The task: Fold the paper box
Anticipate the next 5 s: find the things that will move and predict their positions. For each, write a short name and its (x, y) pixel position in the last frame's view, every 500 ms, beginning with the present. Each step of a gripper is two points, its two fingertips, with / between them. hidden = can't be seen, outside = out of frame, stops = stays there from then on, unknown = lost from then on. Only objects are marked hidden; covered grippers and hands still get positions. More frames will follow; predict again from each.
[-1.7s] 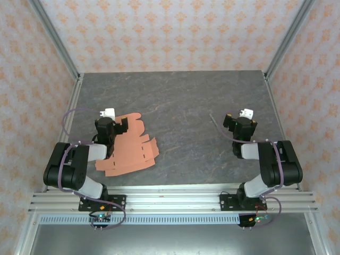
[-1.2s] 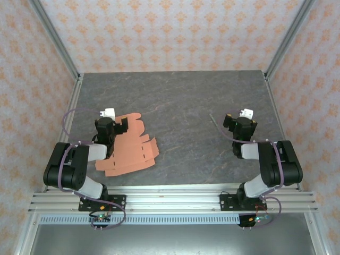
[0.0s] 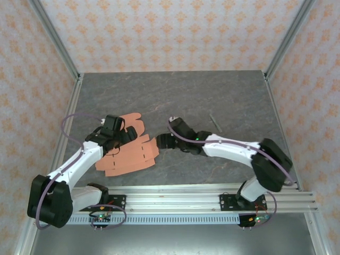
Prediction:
salmon paper box: (126, 147) (136, 139) (150, 124) (160, 114) (161, 119) (163, 116) (161, 112) (161, 109) (165, 111) (168, 112) (171, 113)
robot's left gripper: (116, 141)/(132, 134) (113, 141)/(129, 134) (126, 112)/(139, 111) (158, 90)/(167, 107) (158, 94)/(159, 112) (159, 103)/(158, 108) (155, 103)/(155, 103) (144, 106)/(145, 106) (147, 108)/(148, 109) (147, 109)/(148, 109) (153, 109)/(153, 109)
robot's right gripper: (160, 140)/(173, 138) (155, 147)/(155, 147) (181, 123)/(181, 123) (186, 107)/(186, 107) (189, 111)/(189, 111) (189, 111)/(189, 111) (188, 107)/(198, 96) (195, 97)/(207, 89) (189, 101)/(192, 96) (192, 98)/(194, 96) (194, 99)/(194, 99)

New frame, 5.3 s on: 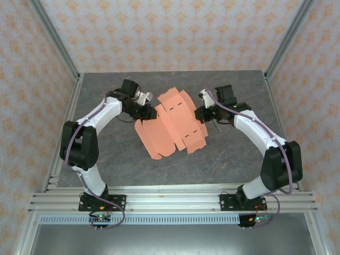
salmon paper box: (172, 124) (174, 135) (175, 136) (178, 135) (177, 135) (178, 137) (177, 136) (175, 133) (175, 132) stops
robot's left gripper: (155, 119)/(157, 118) (133, 118)/(143, 116) (154, 139)/(161, 137) (156, 139)/(161, 137) (155, 139)/(160, 136) (143, 129)/(151, 127) (145, 122)/(153, 120) (160, 132)/(165, 131) (172, 132)/(174, 131) (173, 131)/(174, 131) (175, 129)/(175, 129)
robot's right gripper: (195, 114)/(195, 114) (194, 119)/(194, 119) (192, 119)/(192, 119) (193, 118)/(193, 118) (192, 119)/(192, 119) (192, 119)/(192, 119) (190, 118)/(190, 118) (190, 115)/(190, 115) (191, 116)/(191, 116) (191, 116)/(191, 116) (185, 115)/(185, 115)

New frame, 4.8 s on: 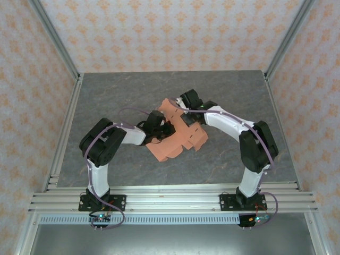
robot's left gripper: (175, 130)/(175, 130) (176, 128)/(176, 128) (176, 128)/(176, 128) (176, 128)/(176, 128) (173, 127)/(175, 125) (149, 129)/(154, 126) (143, 122)/(150, 120) (151, 121)/(160, 123) (154, 115)/(163, 117) (159, 115)/(164, 116) (163, 117)/(166, 118)
robot's right gripper: (189, 115)/(189, 115) (181, 118)/(181, 118) (181, 118)/(181, 118) (183, 113)/(183, 113) (183, 113)/(183, 113) (187, 108)/(187, 108) (187, 108)/(187, 108) (188, 107)/(188, 107) stops

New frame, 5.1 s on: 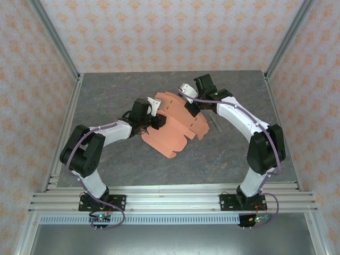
salmon paper box: (174, 124) (173, 125) (172, 126) (172, 127) (173, 129) (174, 130) (176, 131) (176, 131) (175, 126) (173, 127) (172, 128)
robot's left gripper: (162, 117)/(166, 118) (153, 114)/(161, 117) (155, 114)/(163, 117) (159, 116)/(164, 119) (160, 118)/(163, 120) (161, 121)/(163, 122) (163, 123)/(164, 124) (163, 123)/(167, 126) (152, 116)/(159, 120) (159, 106)/(166, 109) (160, 99)/(167, 101)

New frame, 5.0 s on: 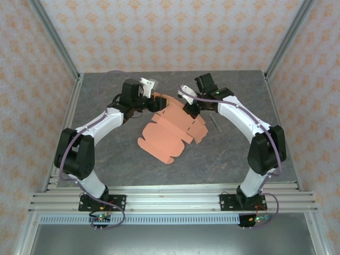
robot's left gripper: (160, 99)/(167, 101) (165, 96)/(169, 98) (169, 100)/(172, 102) (171, 101)/(175, 105) (162, 108)/(168, 112) (131, 113)/(141, 113) (125, 120)/(134, 117) (129, 119)/(138, 116) (129, 118)/(138, 115) (129, 116)/(139, 113) (138, 114)/(148, 114)
robot's right gripper: (184, 109)/(184, 109) (184, 109)/(184, 109) (184, 106)/(184, 106) (184, 107)/(184, 107) (187, 106)/(187, 106) (182, 110)/(182, 110) (179, 112)/(179, 112) (180, 103)/(180, 103) (179, 106)/(179, 106) (179, 110)/(179, 110) (179, 111)/(179, 111)

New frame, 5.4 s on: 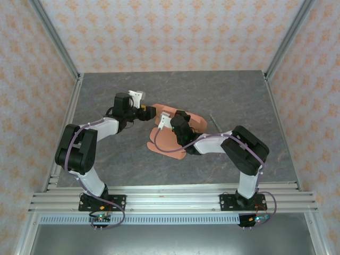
robot's left gripper: (146, 108)/(156, 110) (154, 106)/(162, 109) (155, 111)/(162, 113) (158, 113)/(164, 116) (161, 115)/(166, 118) (160, 115)/(166, 119) (152, 112)/(159, 115) (136, 103)/(143, 104) (149, 109)/(156, 111) (155, 110)/(161, 113) (158, 113)/(163, 115)

